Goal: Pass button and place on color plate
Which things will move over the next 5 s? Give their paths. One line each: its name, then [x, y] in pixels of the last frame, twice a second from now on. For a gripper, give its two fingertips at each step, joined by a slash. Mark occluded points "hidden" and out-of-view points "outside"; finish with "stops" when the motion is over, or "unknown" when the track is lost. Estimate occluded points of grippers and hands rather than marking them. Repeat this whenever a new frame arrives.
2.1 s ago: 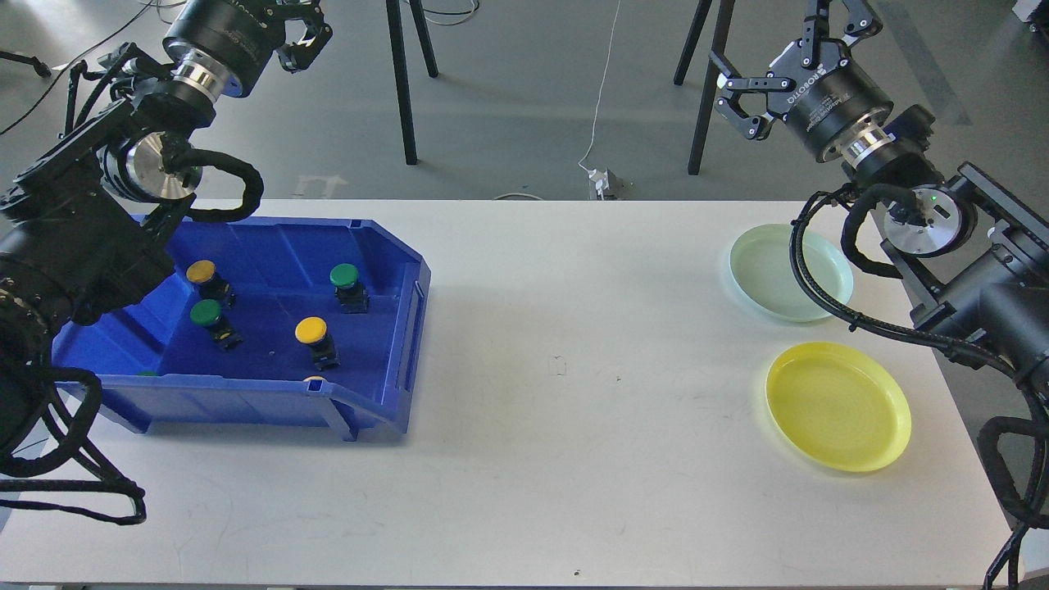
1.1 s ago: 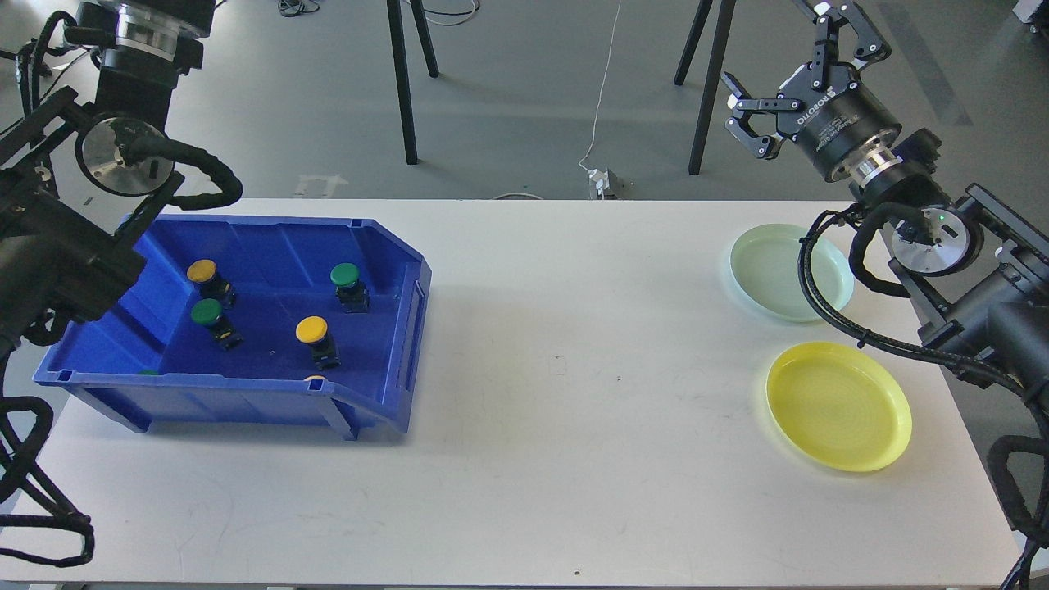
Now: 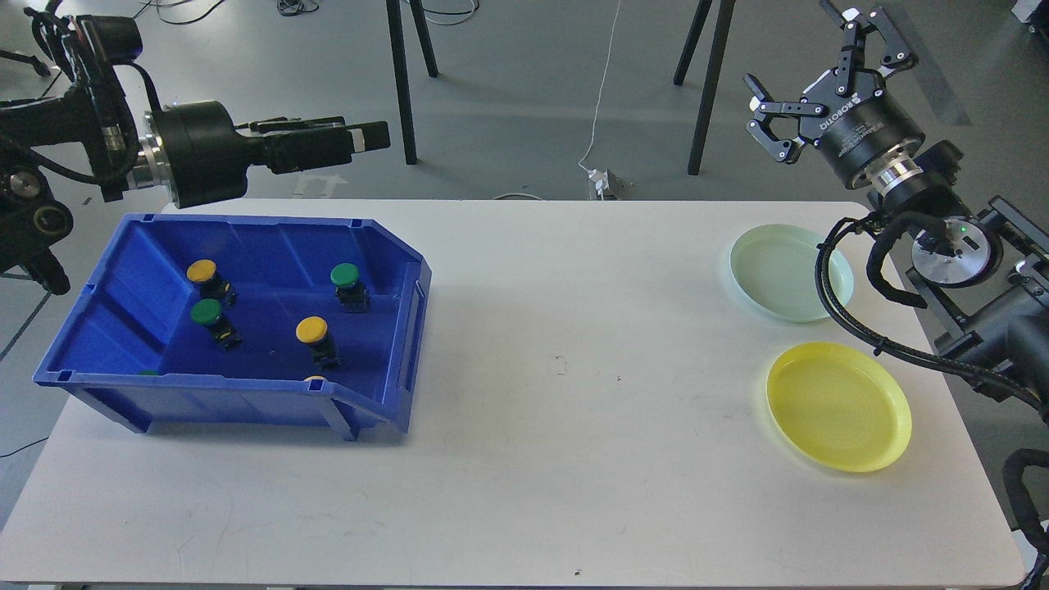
yellow push button: [316, 341] [316, 341] [316, 341] [316, 341] [316, 341] [316, 341] [317, 341] [318, 341] [321, 340] [321, 335] [377, 235]
robot's left gripper: [380, 154]/[338, 148] [345, 296]/[302, 262] [358, 314]/[313, 284] [347, 323]/[301, 294] [337, 340]/[291, 311] [343, 346]/[299, 319] [337, 353]/[301, 330] [334, 360]/[302, 340] [325, 353]/[298, 336] [317, 340]/[312, 337] [295, 268]/[290, 266]
robot's right gripper: [828, 1]/[755, 70] [826, 23]/[756, 90] [828, 35]/[759, 100] [820, 42]/[751, 107] [821, 47]/[752, 111] [831, 41]/[760, 105] [831, 54]/[761, 117] stops

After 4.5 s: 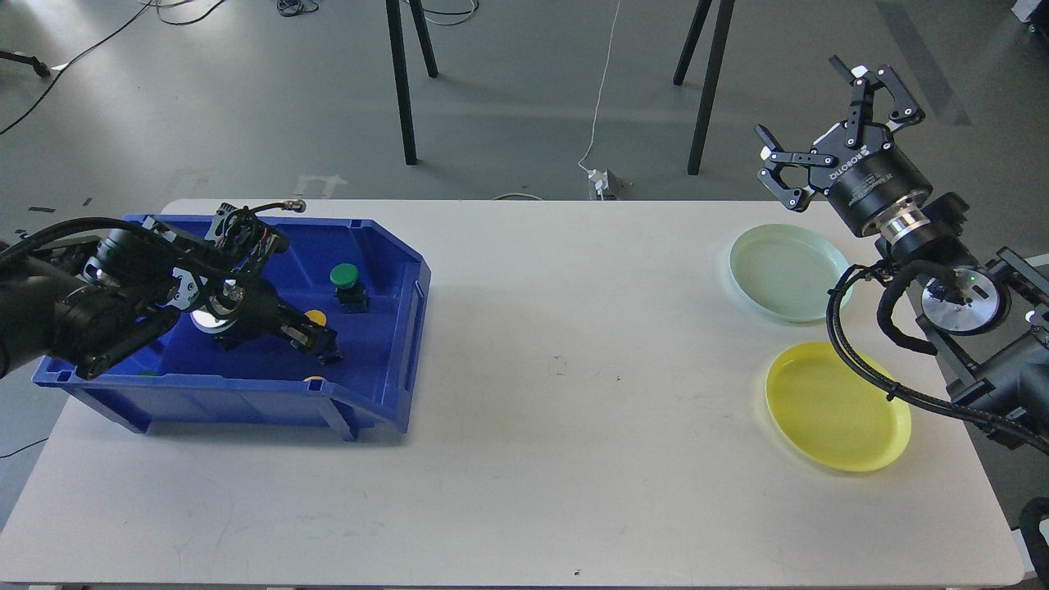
yellow push button: [321, 334] [382, 225] [443, 115] [512, 55] [603, 133] [615, 149] [611, 153] [609, 152] [608, 146] stops
robot's left gripper: [317, 339]/[313, 336] [288, 257]/[283, 254] [322, 164]/[316, 160] [555, 59]/[551, 63] [601, 151]/[597, 155] [598, 160]/[594, 164] [598, 161]/[594, 165] [594, 158]/[590, 162] [594, 155]/[590, 160] [592, 157]/[588, 161] [601, 142]/[578, 167]
robot's right gripper: [833, 58]/[763, 120] [837, 59]/[767, 122] [868, 55]/[795, 117] [873, 29]/[807, 104] [778, 102]/[732, 176] [665, 141]/[637, 216] [637, 97]/[609, 176] [611, 117]/[596, 163] [613, 112]/[598, 149] [602, 133]/[601, 137] [600, 137]/[600, 138]

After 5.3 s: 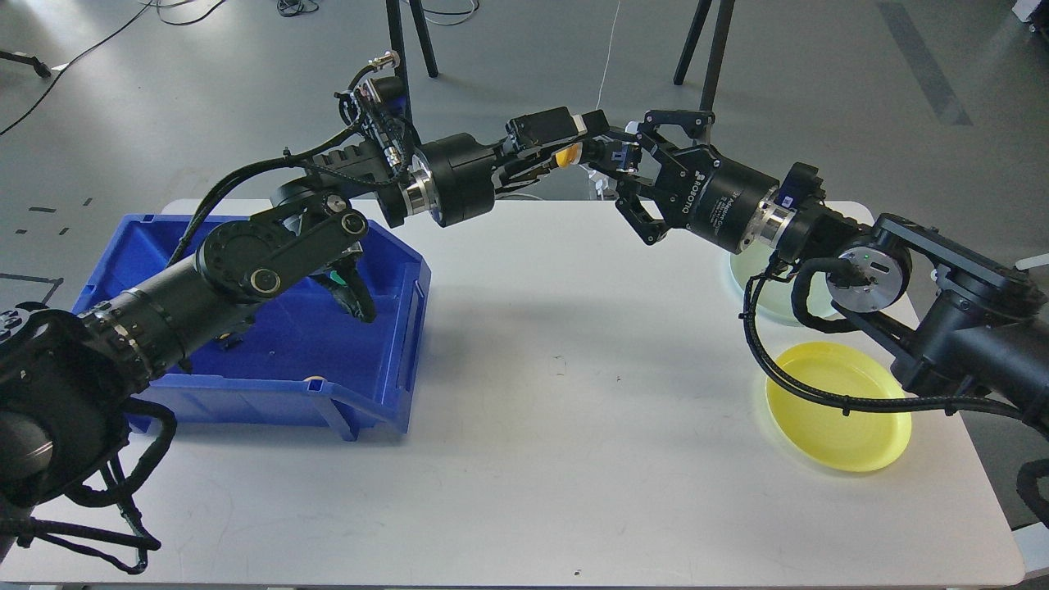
yellow push button: [597, 152] [722, 212] [840, 271] [851, 347] [847, 391] [838, 401] stops
robot's left gripper: [600, 137]/[575, 166] [592, 125]/[569, 160] [597, 130]/[574, 164] [598, 126]/[575, 161] [598, 126]/[575, 161] [598, 125]/[575, 161] [557, 64]/[555, 122] outside/[393, 45] [376, 65]/[346, 86] [188, 251]/[137, 218] [214, 300]/[163, 271]
robot's right gripper: [599, 141]/[599, 142] [754, 137]/[754, 138] [840, 267]/[840, 267] [854, 345]/[854, 345] [853, 392]/[844, 397] [883, 389]/[818, 420] [855, 282]/[788, 317] [718, 134]/[689, 205] [716, 45]/[682, 120] [729, 86]/[694, 155] [736, 104]/[701, 171]

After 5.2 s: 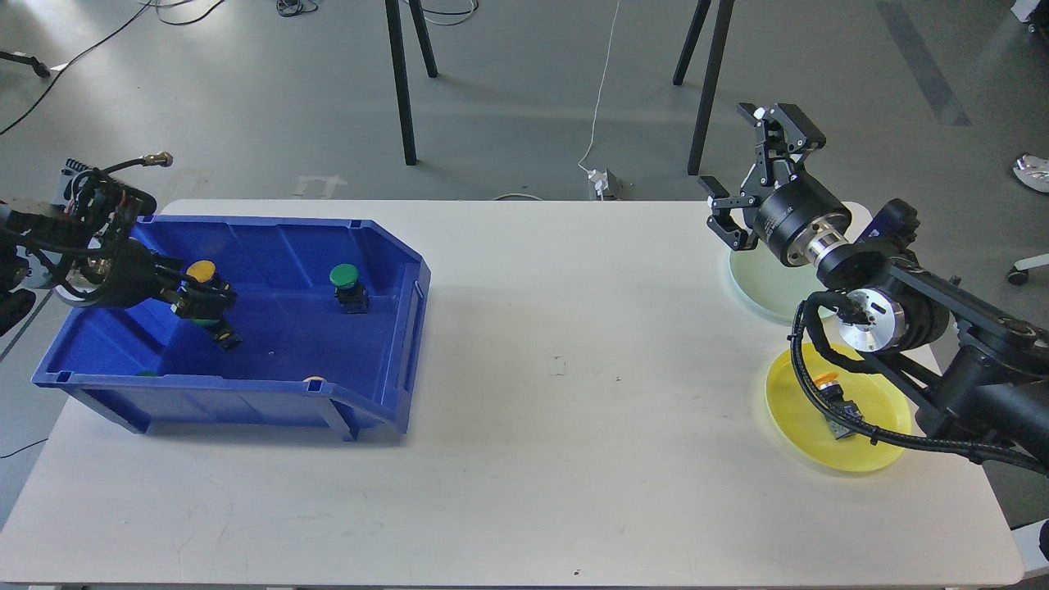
green push button: [215, 323] [215, 323] [215, 323] [215, 323] [217, 323] [219, 324] [221, 322] [223, 301] [255, 265] [379, 214] [555, 170]
robot's left gripper: [233, 305]/[182, 276] [229, 324]/[179, 295] [227, 328]/[177, 301] [231, 334]/[185, 310] [225, 332]/[188, 312] [231, 330]/[200, 315] [223, 327]/[211, 320] [220, 303]/[208, 297] [256, 272]/[245, 265] [344, 150]/[332, 143] [547, 176]/[537, 180]
robot's right gripper: [742, 109]/[705, 175] [741, 109]/[703, 175] [741, 112]/[704, 178] [741, 118]/[704, 184] [743, 123]/[706, 188] [744, 123]/[707, 188] [745, 126]/[708, 191] [746, 130]/[709, 194] [747, 137]/[710, 201] [765, 133]/[723, 196] [780, 122]/[738, 188]

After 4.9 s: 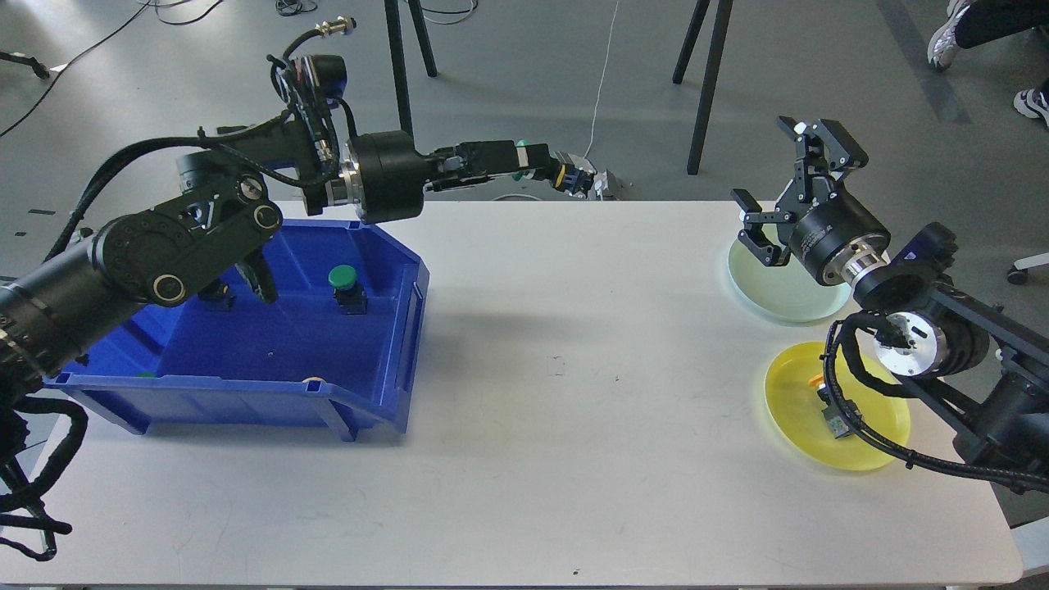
green push button: [554, 169] [567, 182] [567, 182] [565, 180] [564, 180] [563, 180] [620, 178] [797, 193] [838, 246] [844, 252] [813, 281]
robot's left gripper: [540, 169]/[530, 173] [551, 183]/[541, 188] [551, 183]/[541, 189] [549, 182]/[538, 188] [549, 181]/[538, 187] [553, 174]/[525, 191] [539, 157]/[509, 185] [531, 147]/[503, 179] stops
robot's right gripper: [781, 121]/[738, 186] [728, 134]/[682, 204] [632, 144]/[597, 213] [593, 147]/[564, 209] [568, 168]/[564, 177] [565, 170]/[565, 171] [625, 162]/[625, 163] [814, 182]/[814, 182] [859, 238]/[860, 239] [866, 236]/[870, 254] [864, 230]/[872, 267]

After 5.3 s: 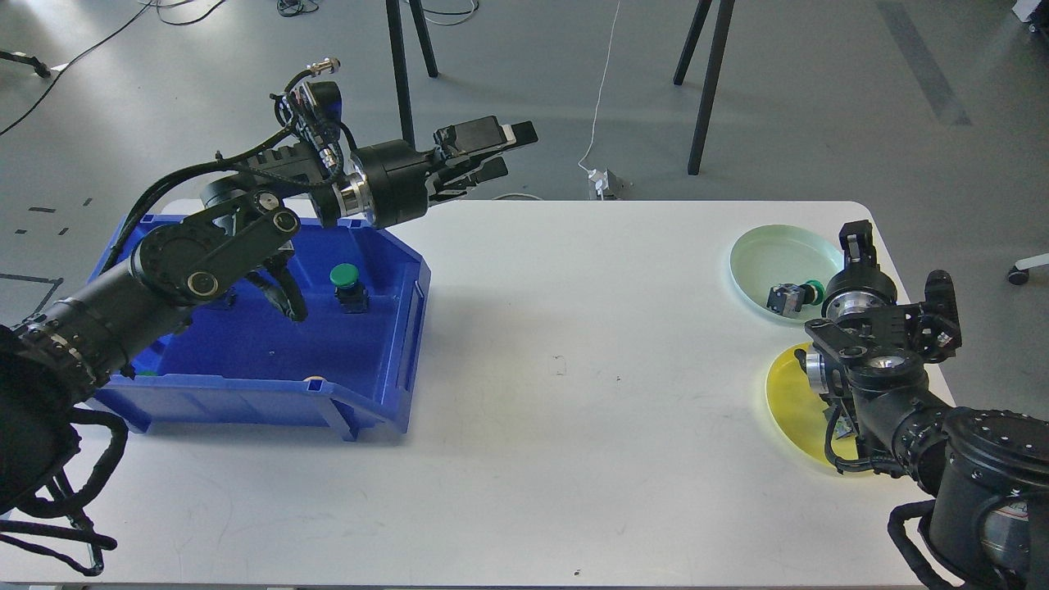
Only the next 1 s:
robot's left gripper: [529, 145]/[502, 179] [458, 87]/[452, 143] outside/[312, 69]
robot's right gripper: [862, 224]/[871, 271] [788, 129]/[771, 190] [776, 15]/[708, 84]

